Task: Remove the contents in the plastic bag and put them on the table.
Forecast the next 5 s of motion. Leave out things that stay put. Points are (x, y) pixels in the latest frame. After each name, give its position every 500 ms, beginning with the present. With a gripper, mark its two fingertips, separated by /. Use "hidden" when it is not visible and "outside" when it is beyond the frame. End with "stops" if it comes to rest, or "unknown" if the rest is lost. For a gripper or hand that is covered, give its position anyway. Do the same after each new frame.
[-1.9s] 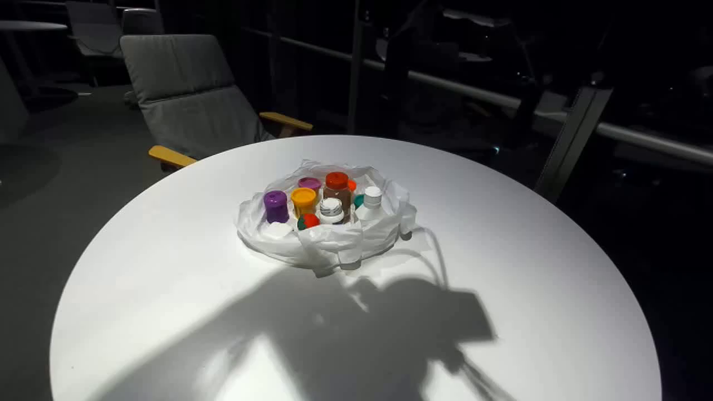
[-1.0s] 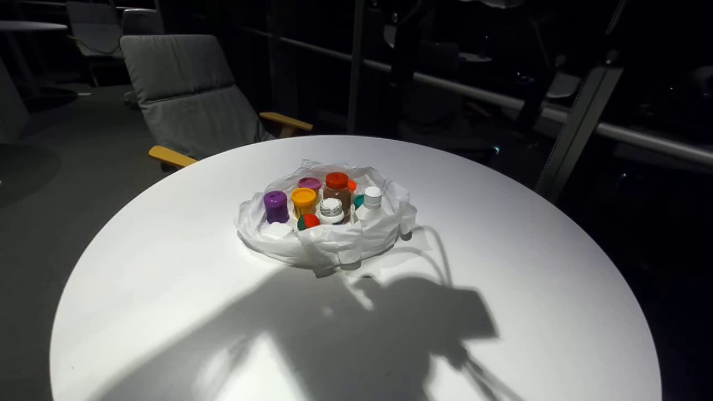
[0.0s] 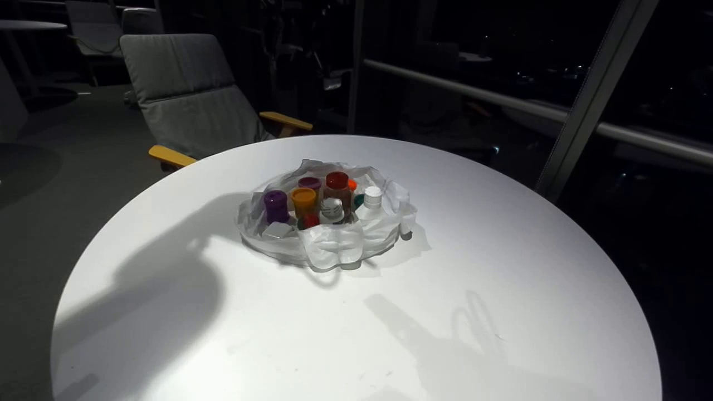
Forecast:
white rectangular bottle: (371, 211) (371, 211) (371, 211) (371, 211) (371, 211) (371, 210) (391, 196) (396, 215) (402, 234) (411, 267) (410, 282)
white plastic bag: (325, 217) (325, 217) (325, 217) (325, 217) (325, 217) (325, 217) (329, 212) (332, 210) (335, 209) stops
gripper: (330, 109)/(291, 93) (349, 156)/(323, 139) (378, 176)/(353, 160) (383, 189)/(359, 171) (377, 207)/(356, 189) (375, 210)/(366, 202) (394, 192)/(385, 184) (434, 144)/(419, 134) (416, 195)/(402, 181) (418, 264)/(405, 248) (416, 278)/(402, 260)

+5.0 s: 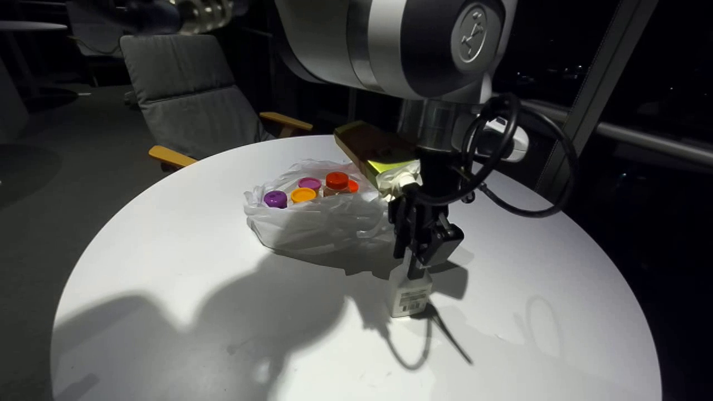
gripper: (416, 278)/(402, 260) (449, 243)/(416, 207) (370, 144)/(341, 124) (334, 146)/(308, 130) (366, 152)/(339, 139) (359, 163)/(332, 151) (353, 180)/(326, 168) (351, 191)/(329, 180) (349, 193)/(335, 186) stops

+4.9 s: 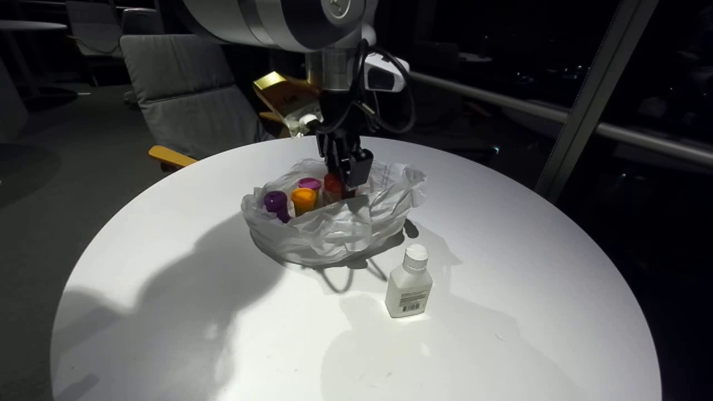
spice jar with red lid: (338, 197) (339, 189) (315, 210) (307, 246) (328, 295) (330, 299) stops
gripper: (349, 199)/(336, 185) (350, 189)/(336, 171) (324, 205)/(311, 185) (316, 245)/(303, 223) (340, 295)/(327, 270) (344, 299)/(327, 270) (379, 261)/(343, 223) (358, 148)/(320, 128) (344, 152)/(307, 139) (366, 175)/(328, 168) (369, 197)/(328, 188)

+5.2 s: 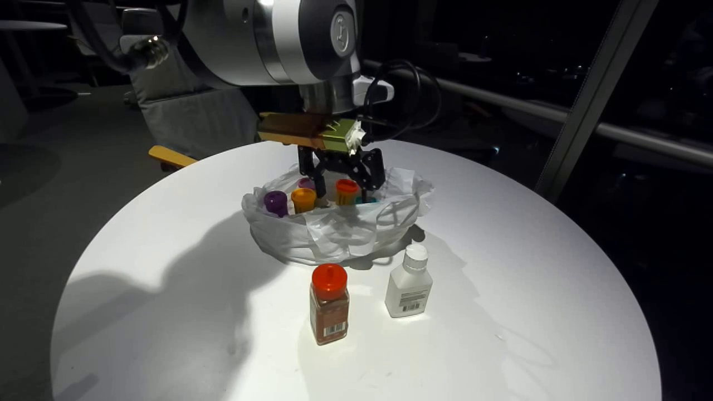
white pill bottle with purple label: (331, 217) (331, 217) (331, 217) (332, 215) (342, 184) (318, 205) (294, 226) (270, 264) (269, 276) stops
gripper: (366, 205)/(324, 196) (352, 213)/(309, 204) (345, 224)/(305, 215) (342, 221)/(320, 215) (355, 181)/(331, 175) (337, 168)/(311, 161) (302, 215)/(278, 209) (276, 256)/(253, 249) (290, 256)/(251, 244) (320, 189)/(276, 178) (326, 154)/(288, 144)

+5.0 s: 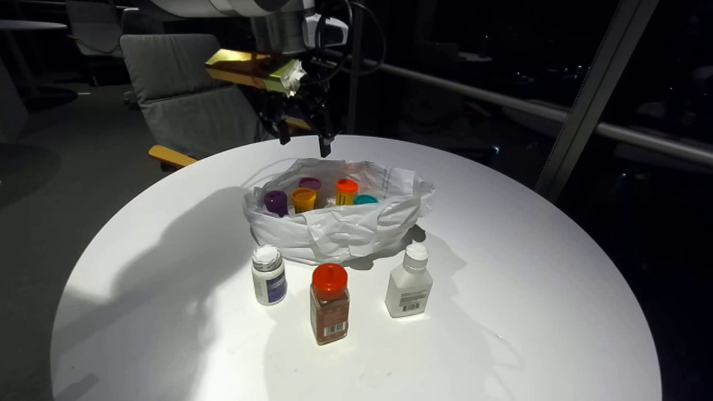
small tub with teal lid: (364, 209) (364, 209) (364, 209) (364, 209) (364, 209) (366, 209) (367, 209) (376, 202) (352, 192) (271, 201) (179, 230)
gripper: (326, 154)/(288, 144) (346, 185)/(311, 174) (357, 202)/(325, 188) (368, 208)/(339, 192) (377, 216)/(349, 199) (376, 220)/(350, 201) (375, 215)/(362, 203) (387, 210)/(372, 198) (366, 194)/(347, 182) (291, 197)/(266, 189) (189, 230)/(159, 224)

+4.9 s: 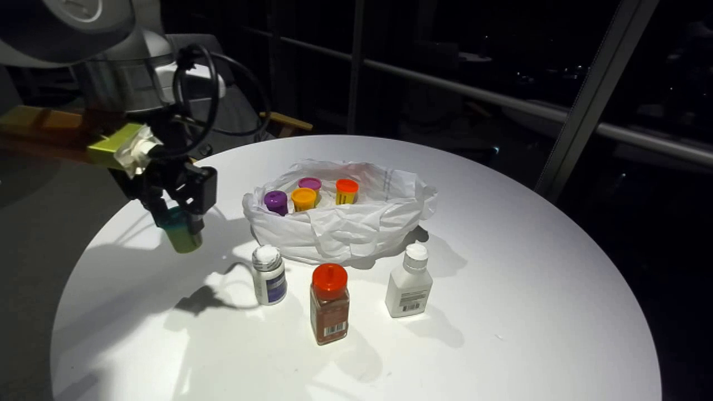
small tub with teal lid: (180, 229) (174, 237) (189, 260) stops
gripper: (197, 229)/(167, 223) (187, 237)/(160, 230) (205, 254)/(174, 246) (238, 203)/(196, 191) (271, 146)/(237, 133) (310, 172)/(284, 159) (335, 184)/(312, 170) (343, 192)/(323, 177) (351, 194)/(333, 179) (358, 200)/(342, 186) (353, 197)/(344, 187)

